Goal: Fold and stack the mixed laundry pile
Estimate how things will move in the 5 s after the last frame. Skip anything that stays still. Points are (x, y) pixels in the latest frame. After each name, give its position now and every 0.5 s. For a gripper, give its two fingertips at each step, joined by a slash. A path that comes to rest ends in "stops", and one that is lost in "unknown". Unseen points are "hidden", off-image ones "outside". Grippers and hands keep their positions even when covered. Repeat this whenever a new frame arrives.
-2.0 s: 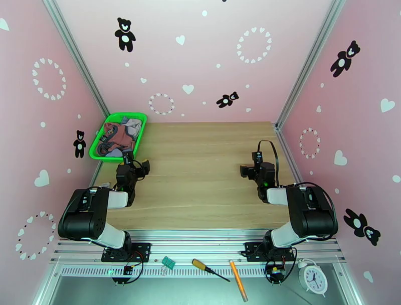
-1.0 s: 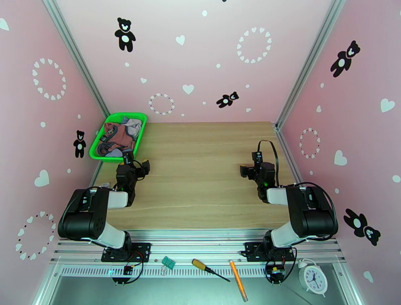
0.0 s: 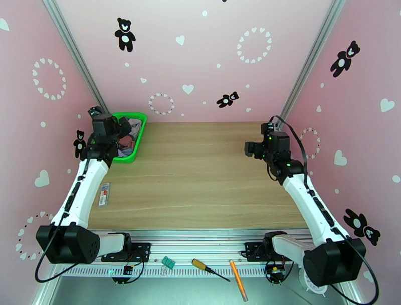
red tank top with blue trim: (115, 138) (115, 138) (115, 138) (116, 139) (114, 135) (117, 130) (127, 129) (134, 134) (135, 134) (155, 136) (174, 139)
left gripper: (104, 124)/(127, 120) (111, 124)/(130, 122) (111, 128)/(123, 125) (115, 127)/(117, 126) (109, 108)/(112, 108) (112, 86)/(115, 88) (120, 80)/(123, 85) (137, 88)/(140, 94) (139, 89)/(142, 94) (140, 92)/(142, 96) (140, 94)/(142, 99)
right gripper: (247, 146)/(271, 146) (237, 155)/(260, 155) (229, 158)/(250, 157) (224, 158)/(246, 156) (227, 153)/(248, 153) (230, 154)/(254, 151) (206, 172)/(219, 158) (148, 193)/(159, 169) (130, 166)/(151, 148) (163, 142)/(177, 129) (195, 118)/(204, 110)

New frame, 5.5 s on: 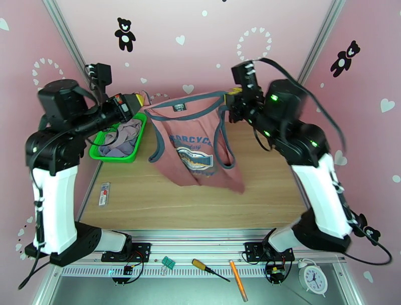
red tank top with blue trim: (193, 142) (182, 134) (170, 120) (172, 133) (185, 158) (205, 161) (212, 163) (211, 163) (203, 165) (193, 170) (194, 171)
left gripper: (141, 97)/(143, 101) (143, 83)/(145, 87) (132, 88)/(134, 92) (151, 136)/(153, 141) (199, 188)/(200, 191) (227, 186)/(228, 189) (197, 172)/(198, 175) (177, 177)/(179, 177) (167, 184)/(170, 183) (164, 186)/(167, 185) (174, 166)/(177, 165)
right gripper: (227, 94)/(230, 92) (205, 84)/(206, 82) (195, 83)/(196, 79) (204, 115)/(206, 112) (226, 159)/(228, 158) (255, 149)/(257, 148) (249, 145)/(251, 144) (233, 142)/(236, 143) (212, 142)/(214, 143) (199, 145)/(203, 147) (244, 141)/(253, 146)

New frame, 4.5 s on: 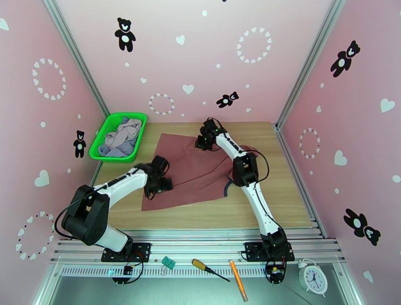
red tank top with blue trim: (193, 170) (193, 171) (196, 170) (198, 168) (200, 168) (199, 168) (199, 168) (200, 169) (204, 171) stops
left gripper: (164, 188)/(167, 186) (173, 167)/(176, 167) (171, 170)/(175, 169) (166, 180)/(169, 179) (162, 187)/(165, 186) (162, 187)/(165, 186) (161, 187)/(165, 186) (158, 187)/(164, 186) (150, 187)/(164, 186) (147, 182)/(167, 182) (162, 153)/(179, 152)
right gripper: (196, 146)/(200, 147) (241, 142)/(249, 146) (255, 140)/(263, 144) (258, 139)/(263, 142) (259, 144)/(263, 148) (258, 162)/(264, 171) (256, 174)/(264, 185) (256, 177)/(265, 185) (263, 185)/(274, 191) (265, 186)/(279, 193) (249, 162)/(263, 169)

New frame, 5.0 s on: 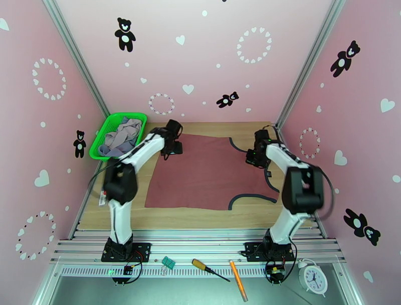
red tank top with blue trim: (206, 173) (207, 172) (203, 163) stops
left gripper: (163, 151)/(180, 150) (170, 152)/(185, 149) (163, 146)/(177, 137) (153, 145)/(170, 137) (130, 179)/(149, 173) (135, 199)/(151, 190) (147, 141)/(162, 139) (149, 196)/(157, 190) (150, 196)/(156, 192) (151, 196)/(155, 193) (152, 196)/(154, 195)
right gripper: (247, 161)/(262, 168) (241, 154)/(252, 158) (237, 146)/(247, 150) (237, 142)/(250, 145) (225, 169)/(242, 165) (219, 180)/(230, 171) stops

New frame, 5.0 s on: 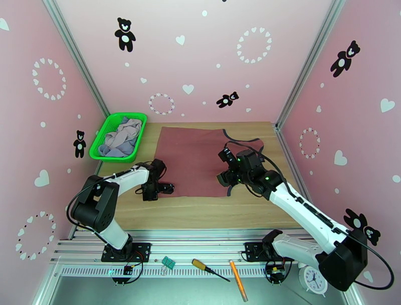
left gripper: (152, 196)/(154, 195) (152, 193)/(155, 191) (152, 190)/(154, 189) (151, 188)/(153, 187) (150, 186)/(152, 184) (152, 179)/(154, 178) (154, 172)/(157, 171) (153, 169)/(157, 162) (150, 158)/(155, 154) (158, 169)/(161, 167) (160, 174)/(164, 174)
right gripper: (219, 181)/(229, 169) (218, 192)/(224, 184) (218, 195)/(222, 189) (218, 193)/(221, 189) (218, 191)/(220, 188) (219, 183)/(221, 182) (220, 175)/(222, 173) (217, 172)/(222, 164) (220, 169)/(223, 166) (217, 175)/(219, 173) (216, 178)/(219, 177)

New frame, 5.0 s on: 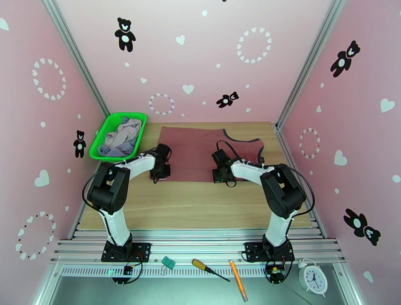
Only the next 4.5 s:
red tank top with blue trim: (204, 156) (204, 169) (205, 175) stops
left gripper: (160, 174)/(164, 174) (156, 191)/(159, 190) (155, 199)/(158, 198) (154, 171)/(162, 169) (152, 147)/(163, 143) (149, 146)/(159, 141) (152, 145)/(161, 142) (154, 144)/(160, 142) (156, 144)/(160, 142) (157, 143)/(160, 142)
right gripper: (216, 178)/(219, 177) (217, 195)/(220, 195) (228, 203)/(231, 201) (224, 186)/(233, 185) (218, 172)/(232, 172) (216, 168)/(230, 168) (216, 152)/(229, 151) (218, 148)/(226, 148) (219, 144)/(224, 144) (220, 142)/(222, 142)

